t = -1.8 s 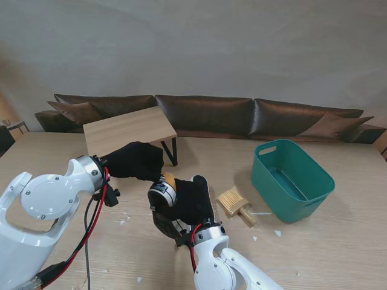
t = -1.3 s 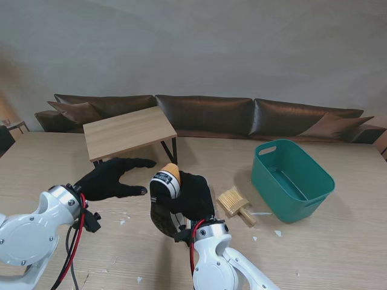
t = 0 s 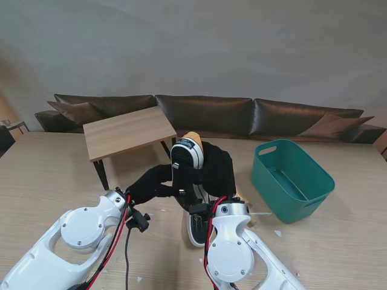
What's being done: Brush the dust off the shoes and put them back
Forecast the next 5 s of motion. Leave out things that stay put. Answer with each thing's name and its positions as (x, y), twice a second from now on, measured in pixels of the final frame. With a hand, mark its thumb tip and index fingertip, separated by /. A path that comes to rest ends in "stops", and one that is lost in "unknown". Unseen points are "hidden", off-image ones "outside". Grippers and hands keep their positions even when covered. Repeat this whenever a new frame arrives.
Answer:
black sneaker with white rim: (187, 173) (185, 175) (182, 178) (171, 183) (160, 195) (154, 203) (154, 204) (153, 205) (153, 206) stops
left hand: (184, 192)/(184, 169) (188, 191)/(183, 169) (188, 191)/(181, 170) (179, 191)/(170, 174) (169, 199)/(158, 185) (163, 203)/(151, 193) (164, 202)/(151, 192) (165, 202)/(152, 192) (164, 202)/(151, 191) (163, 202)/(150, 191) (160, 203)/(148, 192)
right hand: (174, 165)/(194, 145) (175, 161)/(194, 144) (176, 158)/(194, 142) (180, 156)/(193, 141) (185, 161)/(197, 146) (191, 169)/(200, 155) (194, 174)/(203, 160) stops

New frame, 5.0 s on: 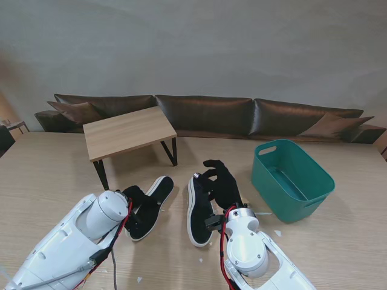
right hand: (195, 175)/(203, 163) (195, 175)/(203, 164) (196, 176)/(204, 164) (196, 176)/(204, 165) (196, 176)/(204, 165) (196, 177)/(203, 166) (195, 177)/(202, 167) (195, 178)/(202, 168) stops

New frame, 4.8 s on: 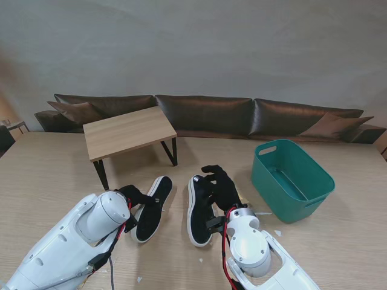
left hand: (158, 200)/(142, 193) (157, 194)/(145, 185) (156, 189)/(148, 179) (156, 194)/(151, 182) (153, 198)/(148, 185) (152, 199)/(147, 186) (152, 199)/(147, 186) (153, 198)/(147, 186) (153, 197)/(147, 187) (153, 196)/(147, 187) (152, 193)/(147, 187)
right hand: (195, 179)/(201, 169) (195, 181)/(202, 173) (199, 186)/(207, 178) (217, 203)/(228, 189) (232, 216)/(240, 202) (235, 220)/(243, 207) (236, 221)/(243, 207) (237, 222)/(243, 206) (237, 221)/(242, 206) (236, 219)/(243, 204) (236, 214)/(244, 203)

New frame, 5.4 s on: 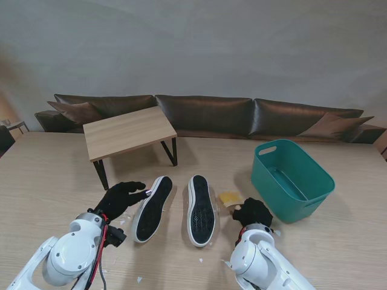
wooden brush: (235, 204) (234, 206) (235, 203) (235, 201) (233, 198) (224, 195) (215, 191) (210, 192) (211, 201) (213, 209) (215, 217)
right hand: (234, 213)/(243, 205) (233, 215)/(242, 206) (232, 212)/(242, 204) (231, 209)/(241, 203) (230, 204)/(239, 201) (223, 200)/(231, 196) (216, 195)/(224, 192) (213, 196)/(221, 192) (215, 205)/(223, 200) (217, 214)/(226, 207) (221, 222)/(229, 215)

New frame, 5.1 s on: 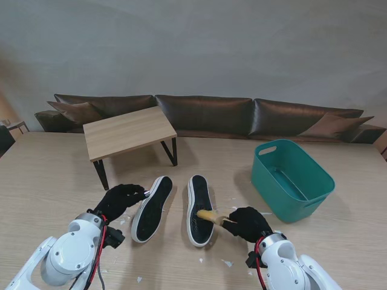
wooden brush: (216, 219) (220, 221) (218, 210) (207, 191) (203, 193) (210, 212) (214, 219) (198, 206) (182, 192) (173, 191) (167, 192)
right hand: (222, 224)/(230, 216) (227, 225)/(234, 217) (225, 214)/(233, 208) (212, 195)/(220, 190) (206, 196)/(214, 191) (216, 216)/(224, 210) (223, 224)/(230, 216) (206, 211)/(214, 204) (189, 197)/(197, 192) (176, 195)/(185, 191) (170, 196)/(179, 192)

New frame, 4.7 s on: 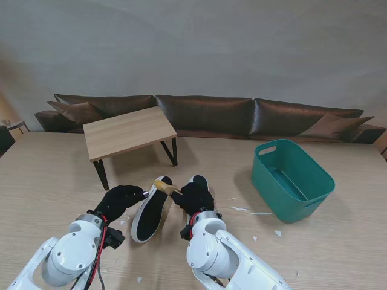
wooden brush: (169, 190) (165, 195) (167, 208) (170, 201) (172, 195) (170, 192) (166, 194) (164, 206) (162, 222) (165, 226) (176, 204)
right hand: (172, 194)/(181, 190) (167, 198)/(177, 194) (173, 211)/(181, 205) (174, 204)/(183, 199) (176, 198)/(184, 193) (173, 195)/(182, 190) (169, 197)/(178, 192) (166, 210)/(175, 205) (166, 225)/(175, 219) (170, 229)/(179, 223) (182, 207)/(191, 201)

